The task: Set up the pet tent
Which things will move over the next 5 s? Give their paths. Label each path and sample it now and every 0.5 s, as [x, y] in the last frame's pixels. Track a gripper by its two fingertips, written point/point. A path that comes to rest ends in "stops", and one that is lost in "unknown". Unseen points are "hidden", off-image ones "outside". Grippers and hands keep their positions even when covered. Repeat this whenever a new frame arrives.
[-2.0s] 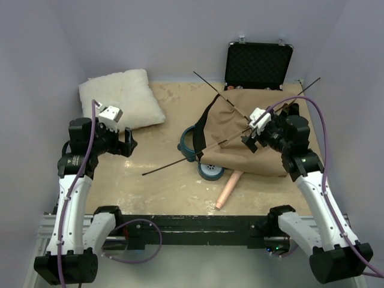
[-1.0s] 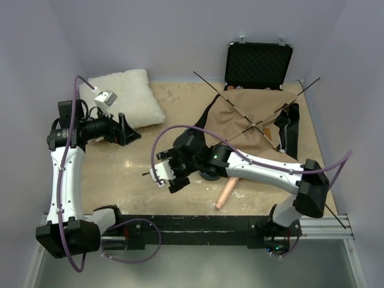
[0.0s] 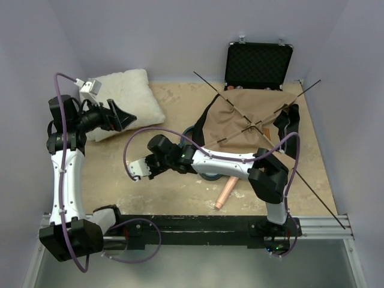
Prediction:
tan fabric pet tent with black poles: [247, 130] [254, 122] [254, 122] [254, 123] [254, 123] [253, 123] [234, 130] [229, 131] [226, 129] [221, 128] [217, 127]
pink toy microphone: [231, 184] [231, 184] [231, 184] [231, 184] [231, 184] [231, 183] [227, 181] [225, 180] stops
robot's left gripper: [120, 114]/[135, 116] [125, 117]/[139, 123] [173, 137]/[180, 150] [206, 126]/[209, 139] [214, 128]/[216, 141] [213, 132]/[213, 132] [182, 129]/[182, 129] [177, 129]/[177, 129] [173, 123]/[175, 127] [158, 111]/[162, 120] [185, 109]/[187, 119]
robot's right gripper: [148, 165]/[148, 165] [151, 110]/[151, 110] [162, 93]/[163, 92] [167, 90]/[167, 89] [167, 88]/[167, 88] [168, 88]/[168, 88] [173, 114]/[173, 113] [178, 137]/[179, 116] [179, 125]/[179, 124] [187, 108]/[187, 107] [183, 111]/[183, 110]

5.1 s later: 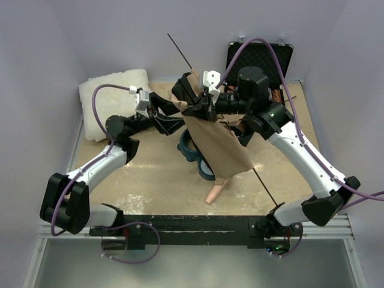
tan fabric pet tent with black poles: [216, 127] [219, 127] [221, 134] [223, 143] [224, 151] [226, 154] stops
robot's left gripper: [187, 106]/[190, 118] [186, 109]/[186, 109] [173, 121]/[173, 121] [162, 106]/[167, 121] [171, 117]/[178, 134] [176, 122]/[184, 141] [179, 121]/[188, 137] [178, 112]/[187, 124] [157, 101]/[167, 112] [179, 121]/[188, 142] [183, 116]/[189, 127]
robot's right gripper: [182, 111]/[183, 110] [187, 111]/[188, 108] [200, 109]/[200, 108] [196, 114]/[197, 114] [194, 120]/[194, 119] stops

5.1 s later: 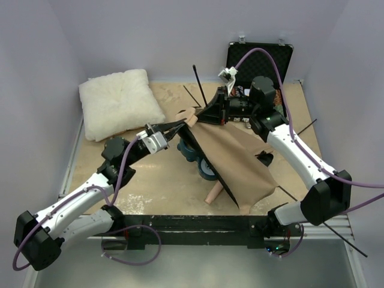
tan fabric pet tent with black poles: [229, 155] [225, 153] [223, 152] [223, 152] [222, 152] [221, 152] [212, 156] [207, 157] [205, 156] stops
teal double pet bowl holder: [205, 152] [205, 152] [205, 152] [205, 152] [205, 152] [205, 152] hidden [191, 164] stops
pink toy microphone: [223, 180] [223, 180] [223, 180] [223, 180] [223, 180] [223, 180] [222, 182] [219, 187] stops
robot's left gripper: [186, 119]/[186, 119] [181, 126]/[181, 126] [179, 131]/[179, 131] [179, 132]/[179, 132] [178, 132]/[178, 132] [176, 132]/[176, 132] [166, 132]/[166, 132] [162, 128]/[162, 128] [162, 125]/[162, 125] stops
robot's right gripper: [195, 118]/[195, 118] [198, 115]/[200, 101] [187, 116]/[187, 95] [165, 129]/[164, 112] [166, 134]/[163, 117] [158, 132]/[157, 132] [174, 120]/[174, 120] [181, 124]/[181, 124] [178, 127]/[178, 126] stops

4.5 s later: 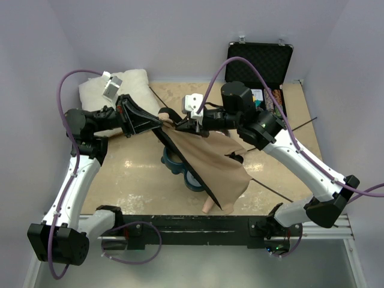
robot's left gripper: [162, 121]/[162, 121] [162, 124]/[162, 124] [164, 128]/[164, 128] [158, 130]/[158, 130] [158, 131]/[158, 131] [159, 130]/[159, 130] [164, 131]/[164, 131] [164, 132]/[164, 132] [161, 131]/[162, 135] [158, 132]/[159, 136] [160, 130]/[160, 131]
robot's right gripper: [177, 127]/[177, 127] [175, 127]/[175, 127] [174, 129]/[174, 128] [178, 132]/[178, 132] [175, 131]/[175, 131] [172, 134]/[172, 134] [173, 132]/[173, 132] [174, 133]/[174, 133] [172, 133]/[172, 133] stops

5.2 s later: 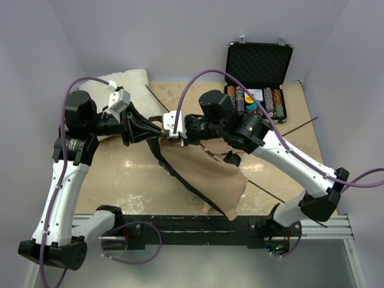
tan fabric pet tent with black poles: [200, 161] [200, 161] [200, 161] [199, 162] [199, 162] [199, 161] [198, 162] [195, 164] [192, 167] [192, 167] [192, 164]
robot's left gripper: [161, 129]/[161, 132] [165, 132]/[166, 136] [168, 132]/[168, 134] [163, 132]/[164, 134] [163, 132]/[163, 134] [161, 129]/[162, 134] [167, 130]/[167, 131] [158, 149]/[158, 149] [156, 165]/[156, 166] [154, 171]/[154, 172] [151, 170]/[151, 171]
robot's right gripper: [170, 136]/[170, 135] [170, 137]/[170, 137] [170, 137]/[170, 136] [176, 145]/[176, 135] [172, 143]/[172, 142] [171, 139]/[171, 138] [172, 139]/[172, 139] [206, 142]/[209, 129] [229, 146]/[235, 133] [232, 152]/[237, 140] [240, 144]/[240, 144]

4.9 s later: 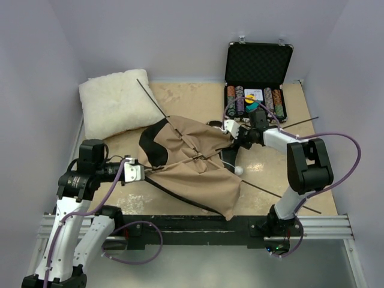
robot's left gripper: [152, 170]/[152, 171] [148, 168]/[149, 168] [145, 161]/[146, 162] [144, 161]/[144, 162] [144, 161]/[144, 162] [144, 160]/[144, 161] [142, 156]/[146, 174] [147, 154]/[149, 177] [184, 146]/[187, 159] [219, 136]/[221, 143] [234, 139]/[236, 145]
robot's right gripper: [239, 144]/[239, 144] [251, 148]/[251, 148] [274, 144]/[278, 130] [274, 154]/[274, 140] [263, 146]/[264, 130] [238, 144]/[243, 130] [244, 137]/[244, 137] [244, 136]/[244, 136] [244, 134]/[244, 134] [244, 132]/[244, 132] [244, 131]/[244, 131]

